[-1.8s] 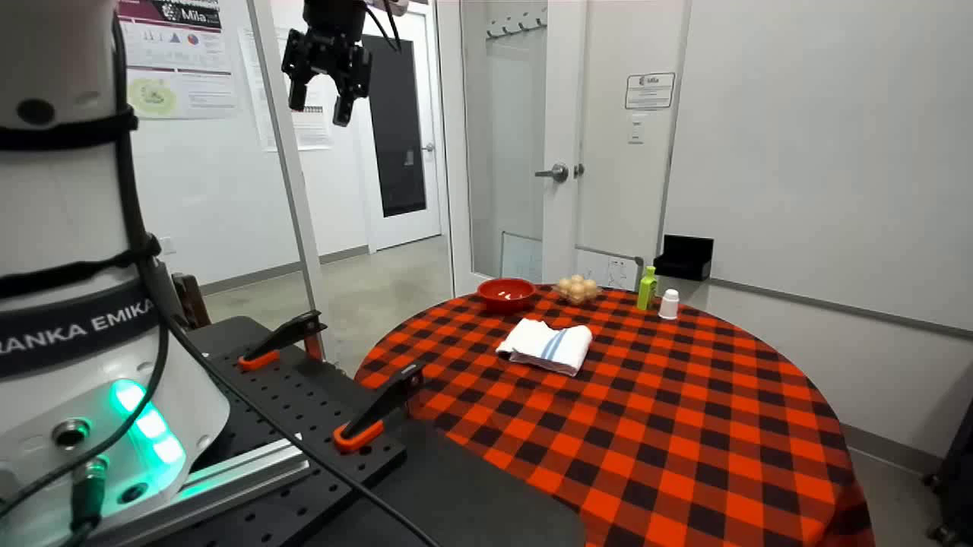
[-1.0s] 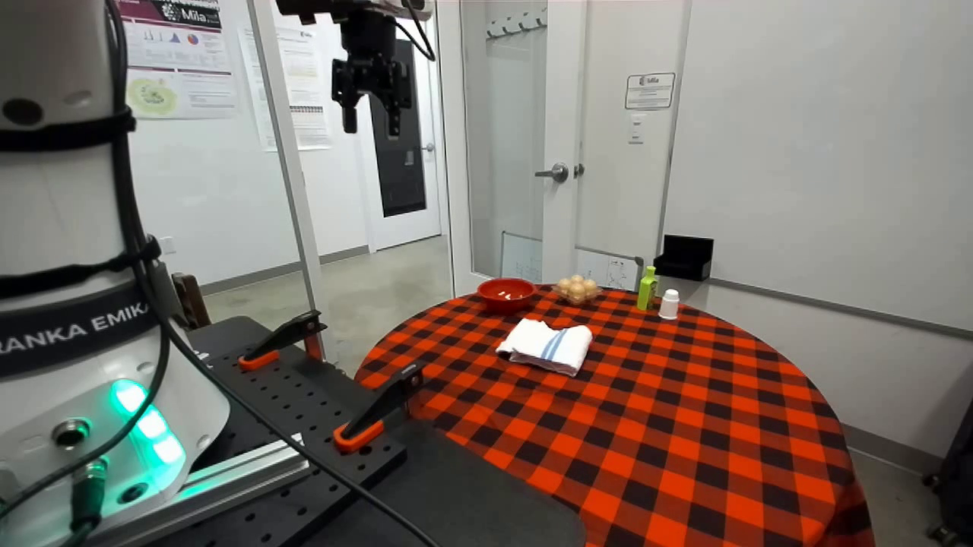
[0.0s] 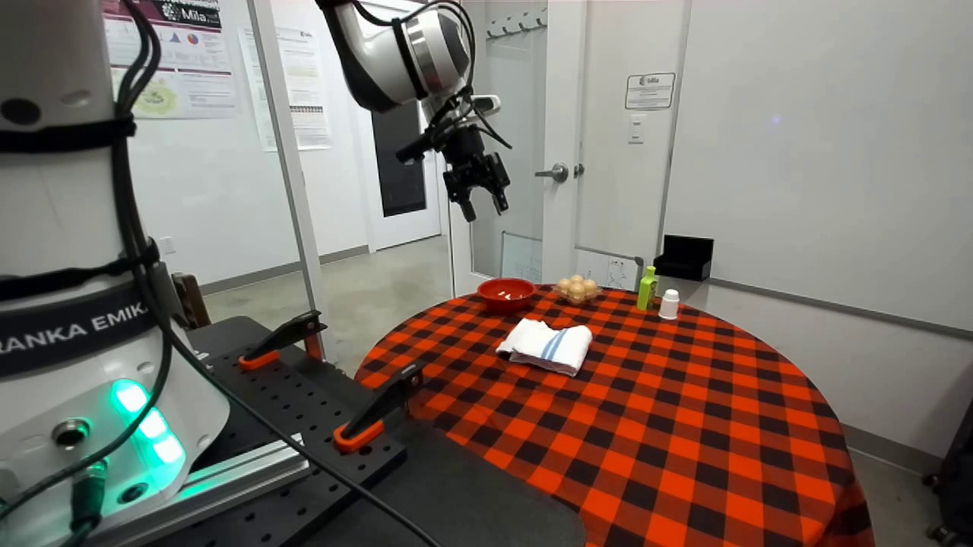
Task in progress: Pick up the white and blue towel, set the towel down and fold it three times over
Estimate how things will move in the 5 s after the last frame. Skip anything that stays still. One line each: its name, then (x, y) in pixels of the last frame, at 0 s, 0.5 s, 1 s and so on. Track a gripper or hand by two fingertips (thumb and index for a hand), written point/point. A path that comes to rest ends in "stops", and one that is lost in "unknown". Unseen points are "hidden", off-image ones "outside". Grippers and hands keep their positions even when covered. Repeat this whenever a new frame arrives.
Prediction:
white towel with blue stripes: (546, 346) (546, 346) (546, 346) (546, 346) (546, 346) (548, 346) (549, 343) (539, 316) (529, 288) (519, 253) (521, 201)
gripper: (503, 212)/(473, 219) (521, 265)/(492, 269) (523, 303)/(492, 306) (541, 323)/(508, 329) (558, 328)/(526, 336) (554, 331)/(540, 335) (551, 323)/(549, 323) (552, 277)/(550, 278) (544, 227)/(542, 227) (539, 168)/(537, 169) (544, 84)/(541, 86)

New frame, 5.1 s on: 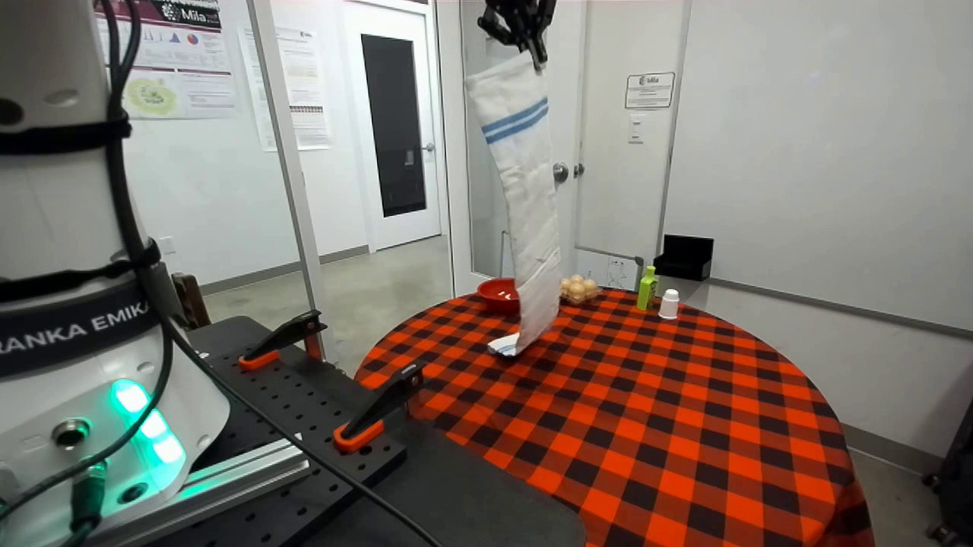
white towel with blue stripes: (525, 191) (538, 172) (564, 188) (646, 226) (670, 201) (607, 171) (544, 165) (553, 169) (545, 183) (511, 204) (477, 225)
gripper: (544, 68)/(541, 70) outside outside outside outside outside outside outside outside outside (485, 38)/(484, 36)

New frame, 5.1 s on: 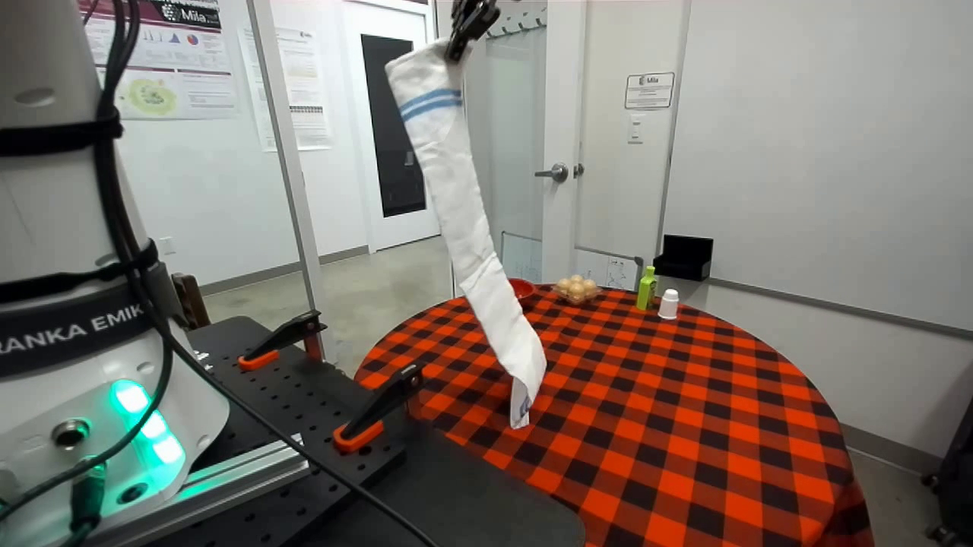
white towel with blue stripes: (468, 231) (441, 267) (413, 303) (400, 331) (416, 343) (432, 354) (445, 361) (452, 366) (462, 373) (473, 377) (489, 378)
human hand on the left: outside outside outside outside outside outside (398, 166)/(401, 170) outside (193, 193)/(198, 201) (134, 195)/(137, 202) outside
human hand on the right: outside outside outside outside outside outside outside (363, 166)/(365, 173) (298, 185)/(300, 193) (222, 204)/(223, 213) outside
gripper: (451, 67)/(450, 66) (379, 148)/(378, 147) (367, 179)/(365, 178) (381, 206)/(379, 204) (415, 237)/(414, 235) (444, 265)/(443, 264) (482, 281)/(480, 280) (492, 300)/(489, 299) (538, 335)/(536, 334) (570, 347)/(567, 347) (583, 347)/(581, 347)

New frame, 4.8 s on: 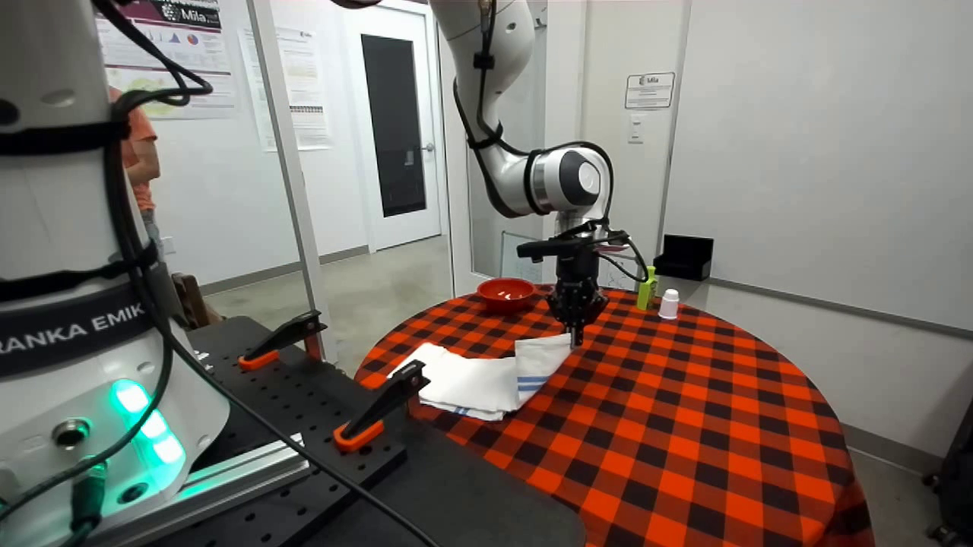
white towel with blue stripes: (479, 378) (505, 378) (503, 378) (499, 378) (486, 377) (474, 374) (467, 372) (461, 373) (462, 378) stops
gripper: (577, 349)/(575, 348) (598, 344)/(596, 344) (594, 341)/(593, 341) (577, 341)/(575, 341) (520, 336)/(518, 336) (476, 327)/(474, 327) (452, 325)/(450, 324) (433, 319)/(431, 319) (439, 331)/(437, 331) (420, 335)/(418, 334) (422, 335)/(407, 328)

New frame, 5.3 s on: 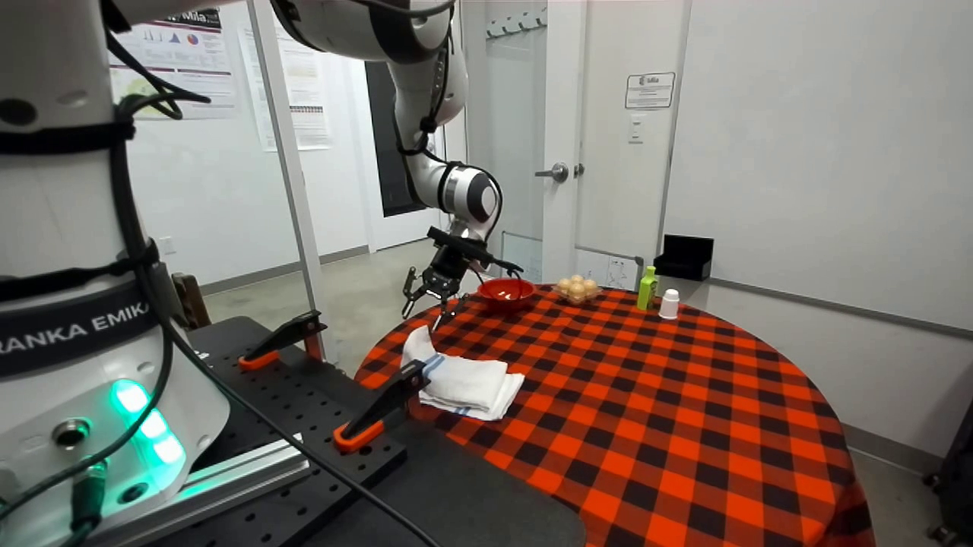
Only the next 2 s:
gripper: (433, 333)/(407, 322) (454, 297)/(419, 281) (457, 258)/(420, 243) (456, 227)/(422, 217) (446, 215)/(413, 206)

